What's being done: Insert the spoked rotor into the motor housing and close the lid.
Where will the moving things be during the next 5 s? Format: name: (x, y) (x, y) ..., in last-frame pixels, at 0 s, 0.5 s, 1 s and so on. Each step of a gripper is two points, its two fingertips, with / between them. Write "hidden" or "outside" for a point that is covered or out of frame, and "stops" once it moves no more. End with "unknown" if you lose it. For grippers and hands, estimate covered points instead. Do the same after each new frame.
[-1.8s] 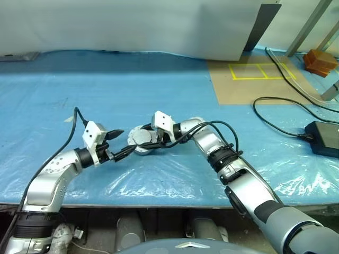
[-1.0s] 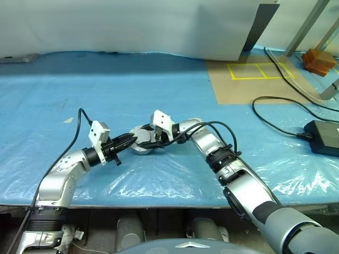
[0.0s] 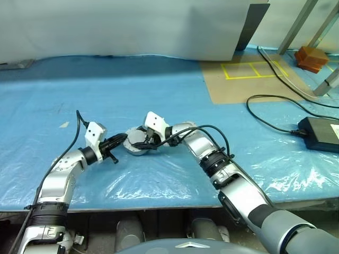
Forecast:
round gray motor housing with lid: (137, 141) (139, 140) (142, 139) (145, 138) (144, 137) (143, 135) (142, 134) (140, 134) (139, 132) (130, 112) (129, 112)
left gripper: (127, 134)/(128, 136) (128, 134)/(129, 136) (131, 134)/(132, 135) (134, 133)/(134, 135) (133, 133)/(134, 135) (132, 133)/(133, 135) (129, 131)/(129, 132) (117, 117)/(118, 118) (109, 120)/(110, 122) (113, 119)/(112, 124) (133, 113)/(131, 121)
right gripper: (137, 129)/(131, 145) (139, 126)/(132, 144) (149, 128)/(142, 143) (164, 133)/(160, 137) (160, 134)/(159, 137) (151, 134)/(152, 137) (147, 133)/(149, 137) (147, 133)/(149, 137) (148, 130)/(149, 134) (141, 112)/(144, 117) (141, 112)/(144, 116)

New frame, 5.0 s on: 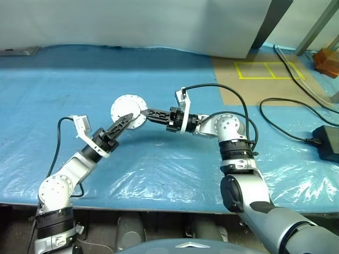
round gray motor housing with lid: (129, 112) (130, 112) (131, 112) (122, 108) (101, 104) (84, 112) (78, 116) (84, 114) (80, 116) (75, 118) (74, 119)
left gripper: (133, 113)/(131, 121) (135, 104)/(133, 111) (135, 102)/(134, 108) (125, 97)/(124, 103) (103, 92)/(103, 100) (86, 101)/(85, 108) (49, 99)/(52, 104) (34, 76)/(52, 70) (77, 86)/(94, 86) (120, 96)/(137, 102) (127, 99)/(143, 105)
right gripper: (141, 112)/(144, 116) (142, 112)/(144, 116) (142, 112)/(145, 116) (140, 111)/(143, 116) (136, 109)/(139, 114) (136, 107)/(138, 113) (139, 103)/(142, 108) (155, 89)/(156, 93) (171, 93)/(167, 96) (187, 98)/(179, 98) (192, 98)/(177, 100)

